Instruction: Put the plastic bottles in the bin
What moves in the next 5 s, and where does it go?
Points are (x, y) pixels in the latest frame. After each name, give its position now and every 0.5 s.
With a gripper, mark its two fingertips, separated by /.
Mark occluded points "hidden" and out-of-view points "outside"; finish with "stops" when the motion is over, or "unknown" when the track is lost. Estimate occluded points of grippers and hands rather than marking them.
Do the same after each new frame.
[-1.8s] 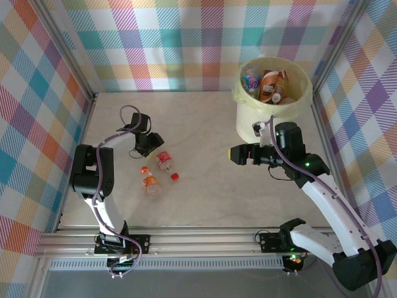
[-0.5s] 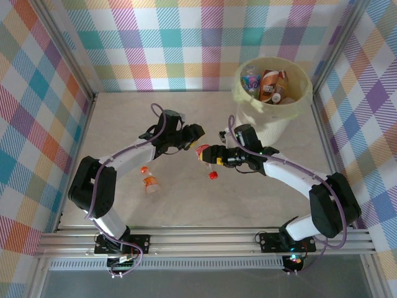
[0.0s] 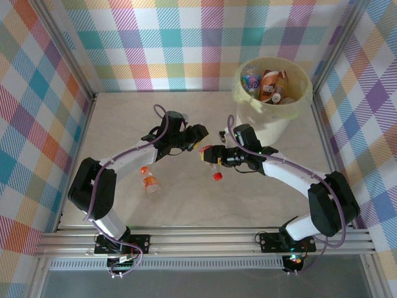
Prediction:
clear bottle with red label and cap: (206, 152) (214, 148) (244, 115) (275, 79) (290, 74) (290, 76) (292, 80) stops
robot's left gripper: (202, 140)/(209, 134) (197, 136)/(211, 126) (193, 130)/(208, 132) (189, 145)/(203, 149) (189, 148)/(203, 151) (188, 148)/(203, 151) (184, 149)/(201, 152) (167, 150)/(187, 152) (138, 172)/(162, 169) (135, 190)/(158, 185) (146, 196)/(165, 190)
robot's right gripper: (202, 155)/(211, 157) (209, 152)/(218, 152) (237, 122)/(250, 120) (271, 87)/(287, 86) (287, 75)/(302, 76) (290, 79)/(304, 79) (289, 81)/(309, 82) (288, 79)/(310, 81) (279, 83)/(302, 85) (242, 117)/(258, 116) (226, 134)/(240, 132)

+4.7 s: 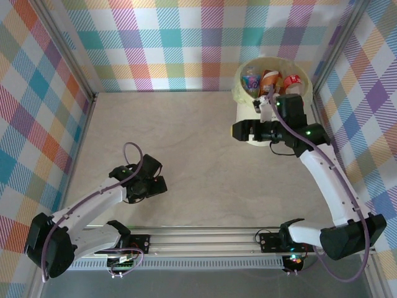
clear bottle with orange label and cap: hidden hidden hidden hidden (176, 164) (191, 155) (203, 150) (208, 144) (222, 115) (241, 80) (256, 53)
robot's left gripper: (139, 194)/(161, 188) (148, 195)/(166, 189) (149, 195)/(165, 191) (151, 196)/(163, 193) (171, 181)/(181, 180) (193, 167)/(200, 169) (207, 164)/(214, 166) (205, 161)/(219, 166) (203, 146)/(215, 155) (199, 146)/(211, 158) (194, 149)/(206, 161)
robot's right gripper: (233, 127)/(248, 126) (223, 138)/(237, 136) (216, 144)/(230, 141) (210, 147)/(223, 144) (206, 144)/(219, 148) (199, 138)/(209, 143) (198, 138)/(206, 143) (200, 139)/(206, 142) (219, 102)/(228, 102) (250, 52)/(264, 53) (255, 30)/(267, 33)

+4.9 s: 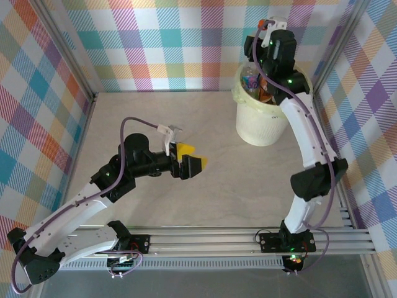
clear bottle with orange label and cap: (256, 52) (259, 57) (262, 61) (265, 64) stops
robot's left gripper: (195, 148)/(207, 160) (193, 153)/(205, 164) (193, 153)/(206, 164) (193, 154)/(206, 165) (192, 154)/(206, 164) (181, 146)/(199, 155) (164, 137)/(188, 146) (140, 140)/(164, 143) (120, 155)/(144, 154) (117, 154)/(140, 152) (120, 153)/(141, 151)
robot's right gripper: (254, 34)/(267, 36) (267, 25)/(280, 28) (271, 39)/(283, 43) (265, 50)/(278, 54) (265, 46)/(282, 52) (266, 44)/(288, 48) (240, 83)/(266, 78) (241, 131)/(264, 125) (255, 151)/(277, 149) (264, 147)/(286, 148) (266, 144)/(288, 145)

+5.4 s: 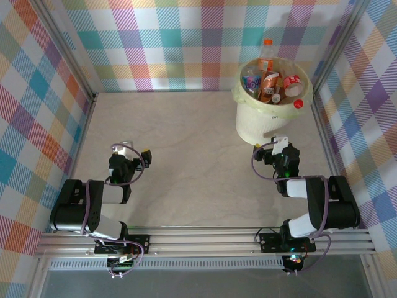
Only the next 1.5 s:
robot's left gripper: (125, 150)/(146, 150) (130, 143)/(151, 144) stops
robot's right gripper: (260, 143)/(281, 141) (264, 142)/(285, 142) (267, 139)/(288, 141) (264, 141)/(285, 141)

